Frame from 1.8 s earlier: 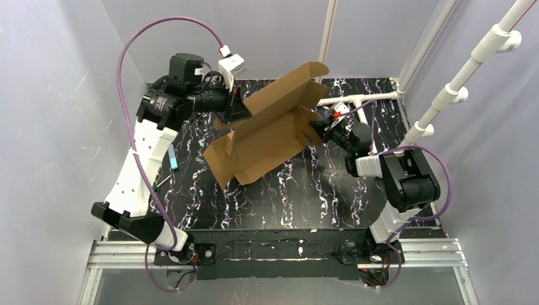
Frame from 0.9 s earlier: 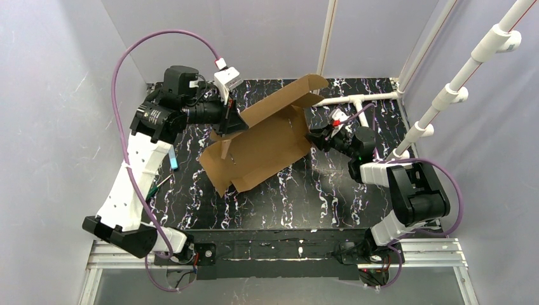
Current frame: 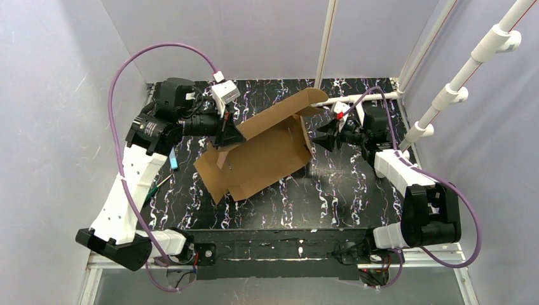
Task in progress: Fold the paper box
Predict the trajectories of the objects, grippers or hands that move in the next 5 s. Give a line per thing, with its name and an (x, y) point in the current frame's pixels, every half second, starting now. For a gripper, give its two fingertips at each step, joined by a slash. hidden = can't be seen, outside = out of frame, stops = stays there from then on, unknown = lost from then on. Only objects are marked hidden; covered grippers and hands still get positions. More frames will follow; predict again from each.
brown cardboard box: (260, 147) (262, 155) (262, 155) (262, 155) (264, 148) (265, 138) (266, 135) (268, 136) (269, 134) (265, 129) (263, 127)
robot's left gripper: (246, 137)/(246, 137) (246, 144)/(246, 144) (246, 144)/(246, 144) (246, 144)/(246, 144) (246, 138)/(246, 138) (250, 132)/(250, 132) (255, 136)/(255, 136) (262, 138)/(262, 138) (265, 134)/(265, 134) (260, 126)/(260, 126) (260, 127)/(260, 127)
robot's right gripper: (313, 139)/(317, 128) (311, 146)/(318, 137) (302, 153)/(308, 142) (302, 153)/(310, 139) (300, 147)/(309, 132) (296, 135)/(308, 120) (296, 133)/(309, 117) (297, 138)/(311, 123) (294, 138)/(307, 125) (289, 134)/(301, 121) (284, 129)/(295, 115)

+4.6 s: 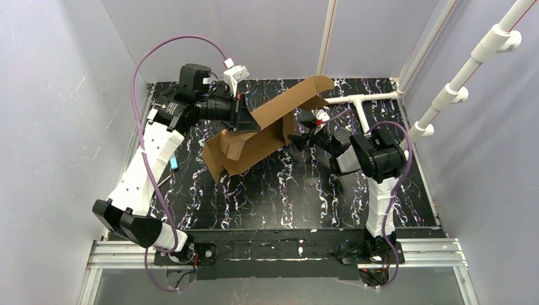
brown cardboard box: (264, 128) (263, 127) (261, 125) (260, 123) (264, 125) (270, 140) (277, 160) (280, 168) stops
robot's left gripper: (260, 126)/(260, 126) (260, 127)/(260, 127) (259, 124)/(259, 124) (257, 123)/(257, 123) (257, 118)/(257, 118) (246, 125)/(250, 127) (247, 139)/(250, 139) (252, 141)/(253, 141) stops
robot's right gripper: (289, 134)/(301, 121) (284, 129)/(295, 115) (283, 121)/(286, 116) (284, 118)/(284, 118) (297, 119)/(297, 119) (311, 137)/(311, 137) (326, 164)/(326, 164) (322, 168)/(325, 165) (317, 173)/(321, 167) (321, 169)/(321, 169) (314, 170)/(318, 166)

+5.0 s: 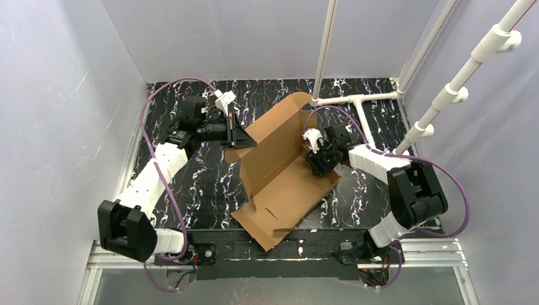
brown cardboard box: (281, 171) (281, 168) (279, 153) (278, 148) (279, 152) (279, 152) (279, 151) (280, 151) (280, 150) (283, 146) (282, 146)
robot's left gripper: (255, 143)/(256, 143) (253, 140)/(257, 140) (206, 119)/(226, 121) (228, 183)/(229, 182) (247, 169)/(247, 169) (261, 158)/(262, 158) (236, 171)/(236, 171) (220, 201)/(225, 199) (232, 191)/(235, 189) (247, 174)/(247, 174) (256, 173)/(263, 171)
robot's right gripper: (314, 173)/(322, 165) (316, 166)/(318, 164) (318, 157)/(318, 157) (321, 155)/(321, 155) stops

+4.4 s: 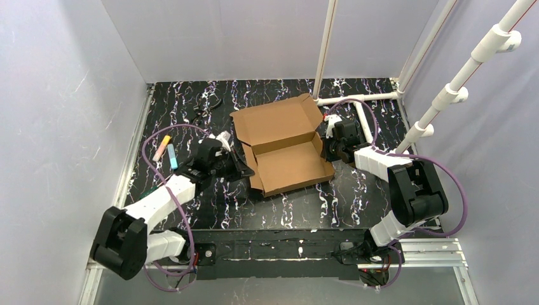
robot's left gripper: (254, 172)/(254, 172) (256, 174)/(264, 171) (252, 173)/(261, 168) (256, 166)/(258, 164) (254, 173)/(258, 169) (254, 174)/(263, 171) (254, 179)/(254, 179) (246, 171)/(253, 171) (237, 163)/(254, 164) (250, 178)/(255, 177) (246, 159)/(250, 160)
robot's right gripper: (322, 154)/(322, 154) (321, 155)/(322, 155) (321, 155)/(321, 155) (320, 155)/(321, 155) (320, 156)/(320, 156) (320, 156)/(320, 156) (318, 157)/(318, 157) (311, 159)/(315, 158) (305, 161)/(316, 157) (314, 161)/(317, 159) (311, 157)/(318, 154)

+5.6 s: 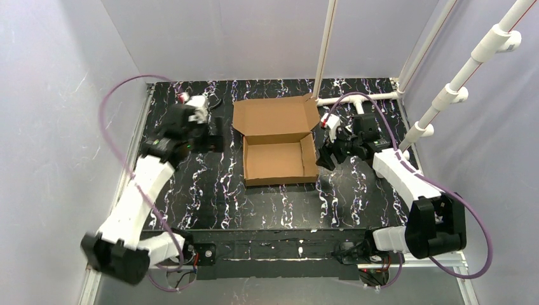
light blue marker: hidden hidden hidden hidden hidden (175, 157) (175, 156) (192, 148) (238, 159) (274, 154) (289, 158)
robot's left gripper: (201, 142)/(225, 143) (189, 161)/(213, 161) (181, 166)/(206, 167) (182, 166)/(206, 167) (176, 167)/(200, 165) (168, 161)/(187, 155) (172, 161)/(180, 158) (178, 158)/(181, 157) (204, 157)/(206, 156) (248, 164)/(250, 164) (278, 154)/(285, 154)
robot's right gripper: (316, 163)/(326, 148) (318, 180)/(324, 160) (320, 178)/(327, 159) (324, 175)/(332, 157) stops

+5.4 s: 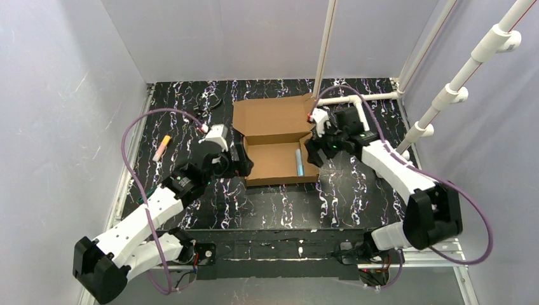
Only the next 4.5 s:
robot's left gripper: (231, 162)/(253, 163) (229, 181)/(249, 179) (231, 186)/(251, 184) (232, 185)/(251, 183) (227, 184)/(247, 183) (177, 157)/(202, 158) (159, 150)/(182, 150) (157, 149)/(170, 147) (159, 149)/(168, 148) (164, 152)/(165, 152)
robot's right gripper: (309, 160)/(323, 145) (307, 152)/(324, 146) (314, 151)/(314, 151) (315, 156)/(324, 152) (312, 159)/(325, 153) (321, 159)/(335, 144) (319, 170)/(330, 155) stops

